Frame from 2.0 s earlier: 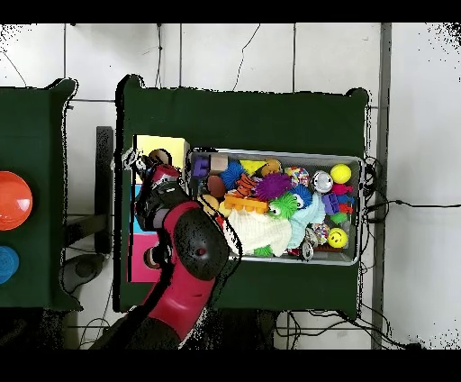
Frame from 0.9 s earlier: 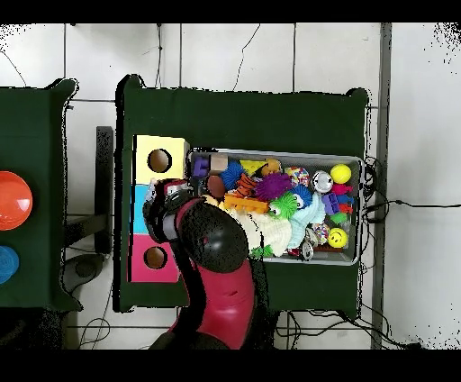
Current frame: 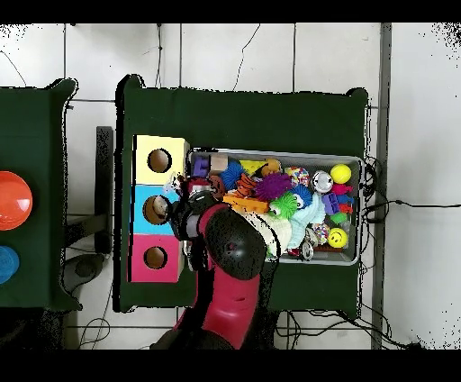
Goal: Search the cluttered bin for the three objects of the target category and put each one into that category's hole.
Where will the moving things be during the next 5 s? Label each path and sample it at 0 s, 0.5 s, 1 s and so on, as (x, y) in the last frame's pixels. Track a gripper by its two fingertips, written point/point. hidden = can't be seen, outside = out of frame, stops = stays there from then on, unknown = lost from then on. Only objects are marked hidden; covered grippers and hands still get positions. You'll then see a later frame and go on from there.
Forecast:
crushed silver and blue can: (174, 185) (156, 178) (133, 179) (95, 186) (90, 193) (110, 195) (139, 198) (153, 201) (142, 203) (116, 203) (113, 205)
robot gripper: (174, 192)/(181, 178) (156, 185)/(164, 172) (133, 187)/(140, 174) (99, 196)/(107, 181) (95, 203)/(102, 186) (115, 205)/(121, 189) (141, 206)/(146, 191) (154, 209)/(159, 194) (145, 211)/(150, 195) (123, 211)/(128, 196) (120, 212)/(124, 197)

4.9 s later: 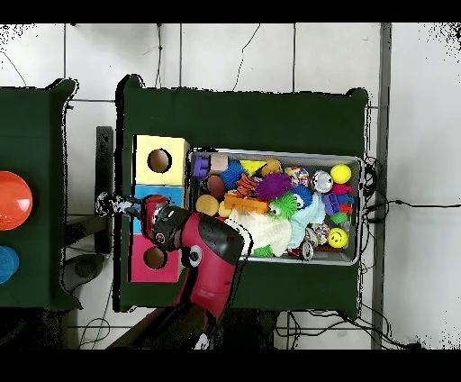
crushed silver and blue can: (110, 205) (123, 204) (129, 207) (121, 220) (131, 222) (138, 223) (133, 221) (121, 216) (117, 210) (120, 204) (128, 201)
robot gripper: (117, 213)/(122, 197) (130, 211)/(135, 196) (136, 214)/(139, 199) (131, 225)/(135, 210) (138, 228)/(141, 213) (144, 230)/(147, 216) (140, 227)/(143, 213) (130, 222)/(133, 207) (127, 216)/(131, 201) (132, 210)/(135, 195) (136, 208)/(139, 193)

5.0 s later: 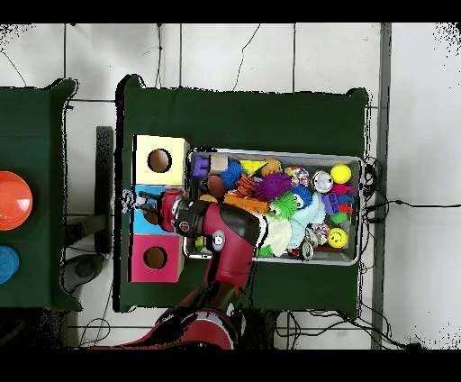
crushed silver and blue can: (128, 201) (133, 205) (136, 209) (139, 209) (143, 208) (156, 210) (159, 210) stops
robot gripper: (136, 208)/(139, 193) (139, 211)/(141, 197) (143, 215)/(145, 200) (145, 215)/(147, 201) (146, 218)/(149, 196) (148, 220)/(151, 199) (154, 234)/(157, 215) (217, 235)/(218, 217) (305, 202)/(300, 184) (307, 198)/(302, 181) (285, 201)/(280, 183)

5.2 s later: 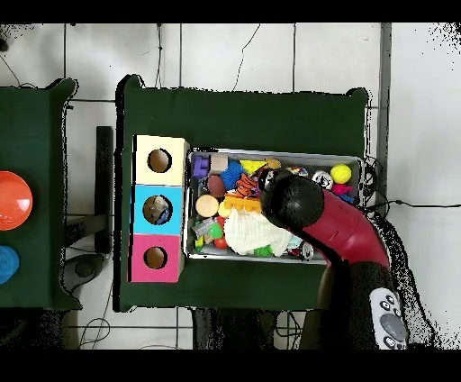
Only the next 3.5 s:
robot gripper: (274, 200)/(271, 183) (278, 196)/(274, 179) (289, 196)/(286, 179) (292, 205)/(291, 188) (293, 223)/(294, 206) (283, 239)/(286, 221) (266, 243)/(269, 226) (260, 243)/(263, 226)

